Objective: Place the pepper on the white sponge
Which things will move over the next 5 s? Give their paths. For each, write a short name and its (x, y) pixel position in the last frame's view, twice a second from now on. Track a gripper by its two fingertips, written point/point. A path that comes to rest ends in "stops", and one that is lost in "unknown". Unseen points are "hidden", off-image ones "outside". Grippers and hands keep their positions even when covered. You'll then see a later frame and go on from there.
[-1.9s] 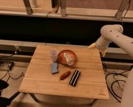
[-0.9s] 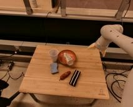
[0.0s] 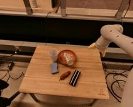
robot's right gripper: (88, 51)/(102, 56) (81, 53)/(94, 59) (76, 57)/(89, 63) (71, 62)/(85, 66) (64, 67)/(78, 70) (58, 66)/(72, 71) (58, 67)/(72, 71) (55, 70)/(69, 69) (56, 69)/(69, 69) (57, 67)/(70, 70) (59, 72)/(72, 74)

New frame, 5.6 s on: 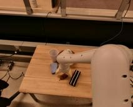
red pepper: (65, 75) (65, 73) (65, 70) (64, 68) (61, 66) (57, 65) (55, 66) (55, 67) (53, 68) stops
robot's right gripper: (57, 75)/(70, 77) (58, 77)/(68, 77) (61, 77)/(64, 77) (64, 68)/(65, 68) (61, 64)/(61, 64) (55, 67)/(56, 67) (52, 69)/(53, 69) (52, 70)/(53, 69) (51, 71)/(51, 71) (51, 73)/(52, 73) (53, 71)/(54, 71)

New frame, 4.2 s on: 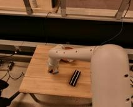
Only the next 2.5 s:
robot's right gripper: (50, 72)/(51, 72) (53, 72)/(54, 72) (53, 71)/(54, 71) (51, 72)/(56, 71) (47, 71)/(60, 71) (47, 71)/(60, 71)

